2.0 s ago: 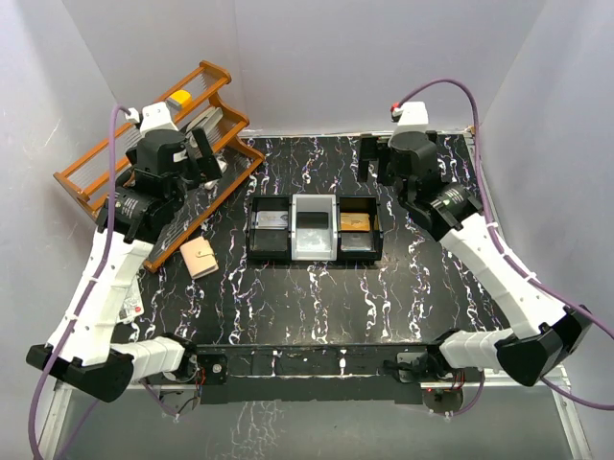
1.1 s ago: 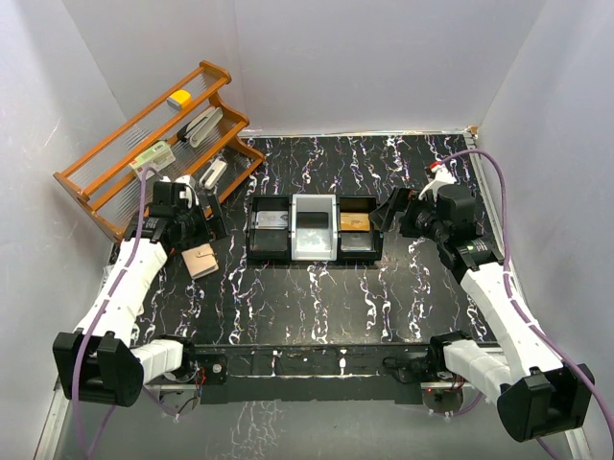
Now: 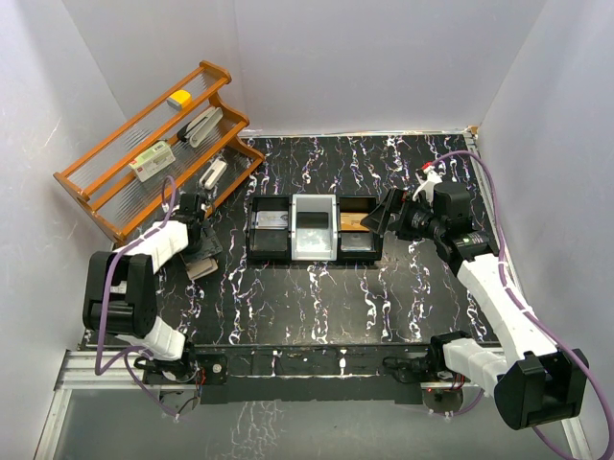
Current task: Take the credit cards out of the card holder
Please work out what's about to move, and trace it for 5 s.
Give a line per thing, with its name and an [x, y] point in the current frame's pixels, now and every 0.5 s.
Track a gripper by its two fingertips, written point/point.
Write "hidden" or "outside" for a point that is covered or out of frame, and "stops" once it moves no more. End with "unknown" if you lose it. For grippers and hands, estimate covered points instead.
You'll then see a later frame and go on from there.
tan card holder: [201, 261] [218, 281] [254, 304] [259, 308] [260, 307] [259, 306] [262, 303] [276, 297] [290, 296] [293, 298] [294, 299]
robot's left gripper: [190, 268]/[212, 258] [209, 284]/[231, 275] [252, 312]/[284, 306] [241, 295]/[273, 285] [241, 311]/[260, 302] [242, 296]/[256, 289] [234, 312]/[252, 301] [259, 293]/[266, 290] [278, 293]/[289, 292] [263, 294]/[274, 290] [262, 297]/[273, 293]
robot's right gripper: [363, 220]/[387, 225] [361, 231]/[384, 236] [358, 244]/[380, 251] [348, 254]/[367, 256] [325, 274]/[340, 273] [323, 275]/[338, 276] [316, 265]/[332, 269] [309, 286]/[321, 286] [294, 296]/[305, 296] [287, 291]/[296, 291] [285, 291]/[294, 290]

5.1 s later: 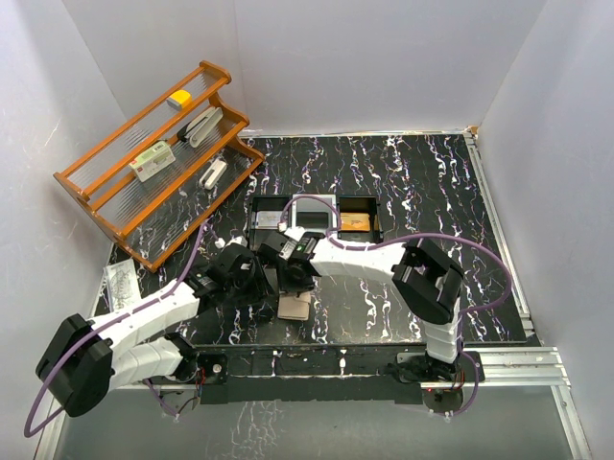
tan card holder: [295, 299] [298, 301] [299, 301] [299, 300] [298, 300] [297, 300] [299, 300] [301, 301] [304, 301] stops
robot's left gripper: [262, 297]/[273, 293] [267, 299]/[279, 294] [282, 303]/[289, 301] [283, 304]/[287, 302] [282, 303]/[287, 301] [279, 302]/[285, 300] [276, 302]/[285, 300] [272, 287]/[297, 282] [281, 297]/[308, 306] [289, 294]/[317, 307] [290, 296]/[317, 308]
robot's right gripper: [288, 292]/[296, 291] [296, 295]/[306, 293] [301, 296]/[305, 295] [303, 296]/[306, 296] [312, 300]/[317, 299] [320, 300]/[323, 300] [313, 301]/[314, 301] [316, 301]/[316, 301] [328, 301]/[328, 301] stops

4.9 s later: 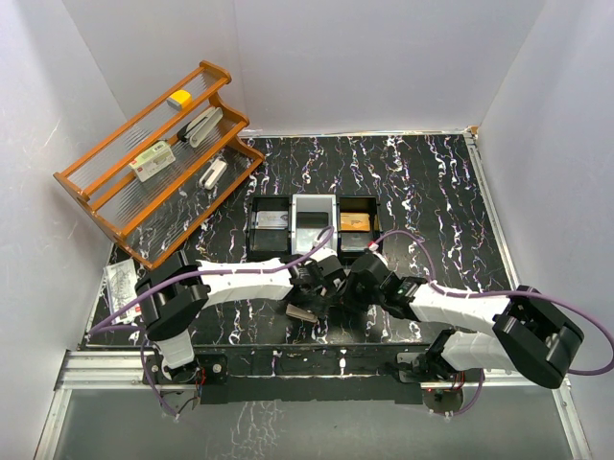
tan card holder: [307, 301] [307, 298] [307, 295] [307, 292] [296, 292] [288, 296] [290, 298] [296, 301] stops
robot's left gripper: [289, 296]/[316, 308] [290, 295]/[313, 305] [292, 287]/[305, 291] [293, 285]/[293, 285] [285, 298]/[285, 298] [283, 302]/[283, 302] [279, 306]/[279, 306] [258, 310]/[275, 310] [262, 297]/[285, 297] [278, 305]/[302, 303] [281, 306]/[302, 305]
robot's right gripper: [330, 301]/[330, 301] [330, 300]/[330, 300] [332, 301]/[332, 301] [329, 297]/[329, 297] [313, 281]/[313, 281] [297, 287]/[297, 287] [321, 292]/[321, 292] [332, 290]/[332, 290] [336, 298]/[336, 298] [338, 304]/[338, 304] [338, 305]/[338, 305]

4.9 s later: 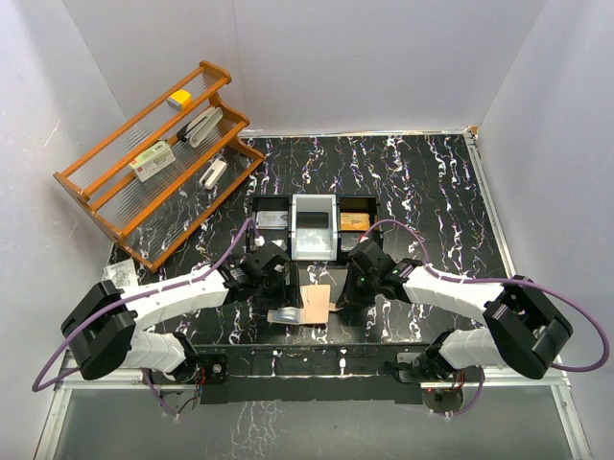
robot's left gripper: [280, 306]/[301, 304] [287, 308]/[302, 307] [309, 308]/[323, 307] [316, 315]/[330, 313] [318, 315]/[332, 314] [319, 317]/[332, 316] [297, 296]/[320, 296] [252, 284]/[282, 279] [225, 287]/[252, 271] [224, 290]/[251, 273] [229, 289]/[257, 274]
robot's right gripper: [338, 305]/[338, 305] [338, 306]/[338, 306] [337, 307]/[337, 307] [335, 294]/[342, 296] [317, 285]/[320, 285] [309, 292]/[311, 293] [327, 295]/[329, 296] [323, 279]/[328, 281] [276, 286]/[296, 287] [277, 295]/[298, 294] [282, 296]/[295, 296]

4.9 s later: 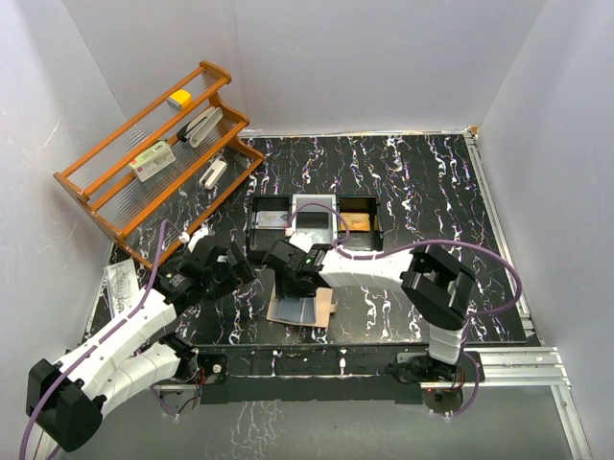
robot's left gripper: [227, 290]/[254, 274] [247, 292]/[272, 281] [259, 299]/[280, 290] [278, 299]/[289, 295] [295, 312]/[302, 309] [301, 311]/[309, 308] [313, 314]/[325, 312] [293, 298]/[308, 297] [290, 301]/[309, 299] [299, 306]/[317, 304] [302, 307]/[317, 305]
robot's right gripper: [282, 296]/[295, 296] [284, 298]/[297, 299] [289, 298]/[298, 300] [296, 296]/[299, 296] [297, 295]/[300, 296] [303, 284]/[317, 289] [332, 266]/[351, 278] [324, 281]/[331, 285] [315, 294]/[322, 297] [321, 304]/[326, 307] [322, 304]/[327, 308]

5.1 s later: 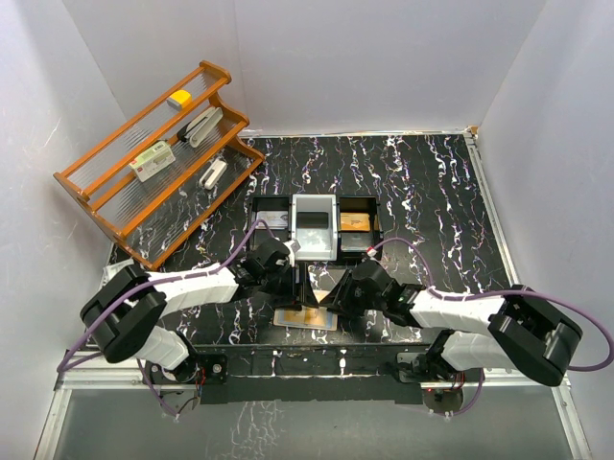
orange credit card: [316, 309] [315, 309] [311, 308] [310, 307] [308, 307] [306, 306] [307, 306] [305, 302] [302, 296] [295, 279] [293, 260]
robot's left gripper: [303, 308]/[317, 306] [305, 309]/[318, 306] [304, 308]/[313, 307] [303, 309]/[305, 308] [303, 307]/[303, 307] [301, 307]/[301, 307] [303, 308]/[304, 308] [307, 311]/[307, 311] [300, 300]/[300, 300] [292, 286]/[292, 286] [288, 263]/[288, 263]
robot's right gripper: [322, 304]/[328, 308] [322, 305]/[327, 309] [317, 305]/[322, 308] [317, 304]/[322, 308] [320, 304]/[324, 308] [320, 302]/[327, 305] [311, 303]/[319, 306] [314, 304]/[322, 308] [313, 298]/[329, 304] [320, 262]/[340, 271] [332, 242]/[349, 252]

